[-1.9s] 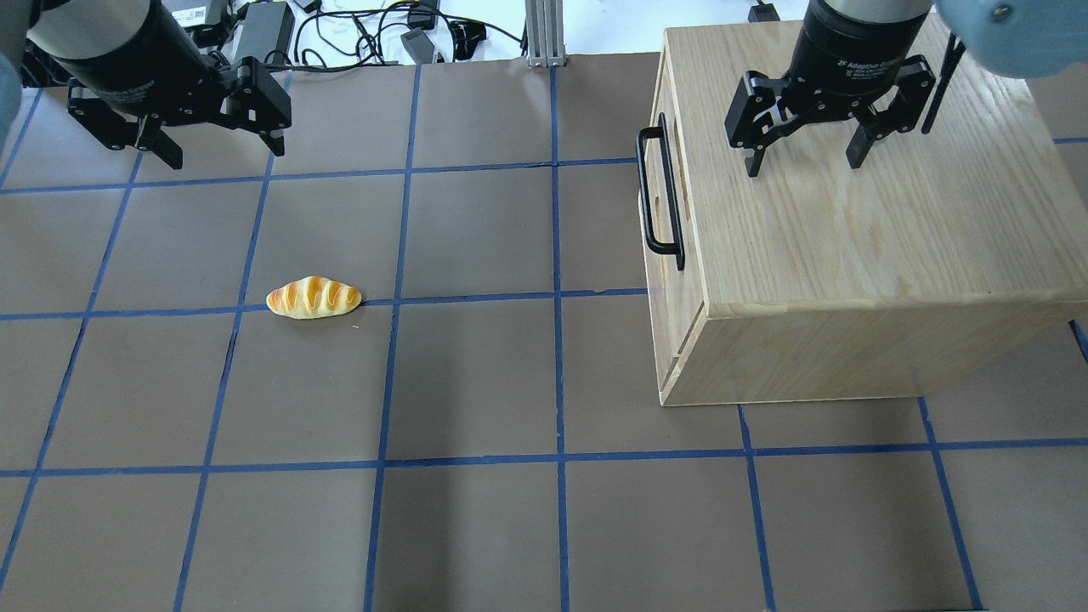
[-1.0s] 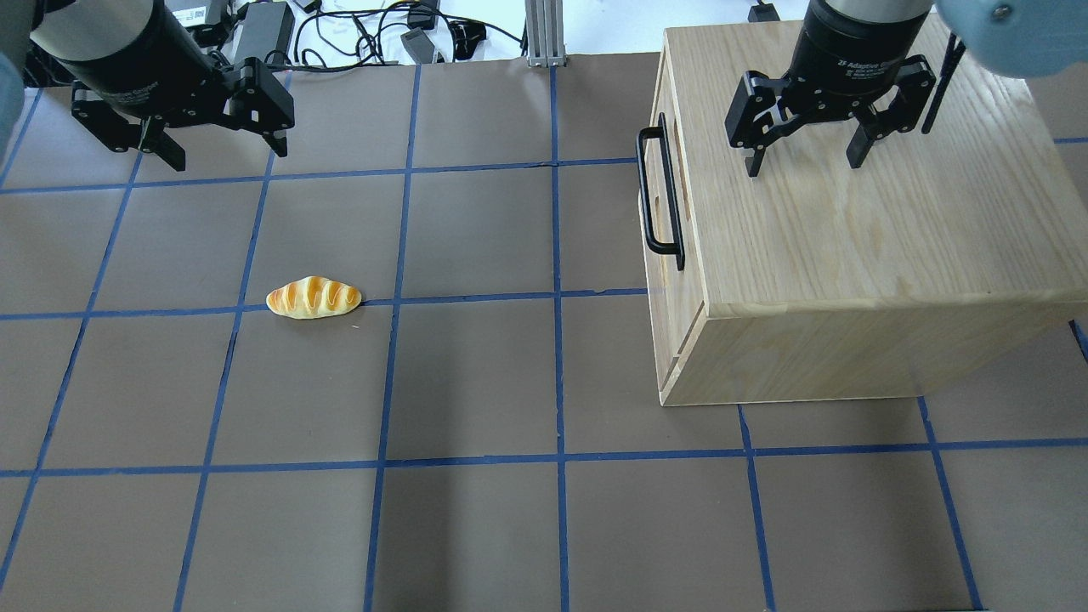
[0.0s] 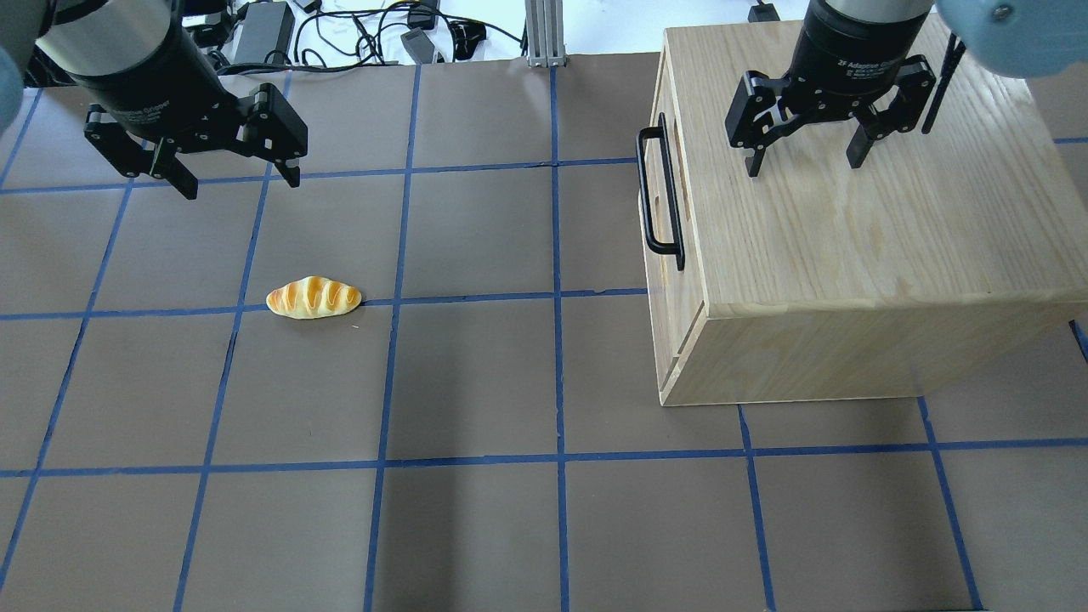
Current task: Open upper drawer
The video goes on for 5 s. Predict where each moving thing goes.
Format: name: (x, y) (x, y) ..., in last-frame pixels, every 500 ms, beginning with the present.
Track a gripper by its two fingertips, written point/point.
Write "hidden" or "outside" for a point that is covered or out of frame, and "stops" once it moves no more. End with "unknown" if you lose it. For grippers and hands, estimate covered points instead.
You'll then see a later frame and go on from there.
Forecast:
robot's left gripper: (197, 190)/(293, 180) (213, 192)/(307, 184) (296, 178)/(382, 168) (414, 177)/(491, 157) (499, 168)/(571, 141) (540, 169)/(611, 143) (563, 190)/(632, 164) (578, 198)/(647, 167) (584, 203)/(652, 174) (586, 205)/(654, 179) (568, 203)/(638, 185)

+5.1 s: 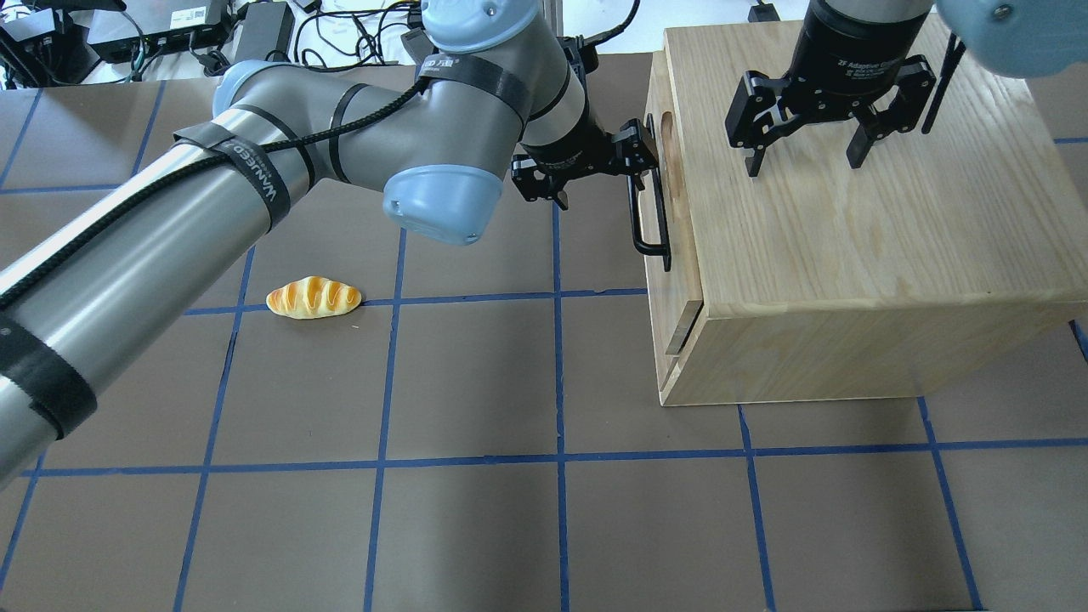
wooden drawer with black handle: (758, 201) (729, 201) (699, 202) (670, 202) (630, 204) (593, 206) (583, 206) stops
robot's left gripper: (567, 202)/(637, 185) (558, 204)/(628, 190) (527, 195)/(596, 179) (480, 190)/(547, 171) (440, 191)/(505, 168) (412, 191)/(475, 166) (383, 189)/(448, 161) (282, 181)/(358, 156) (194, 176)/(286, 164) (216, 179)/(309, 172) (217, 178)/(310, 173)

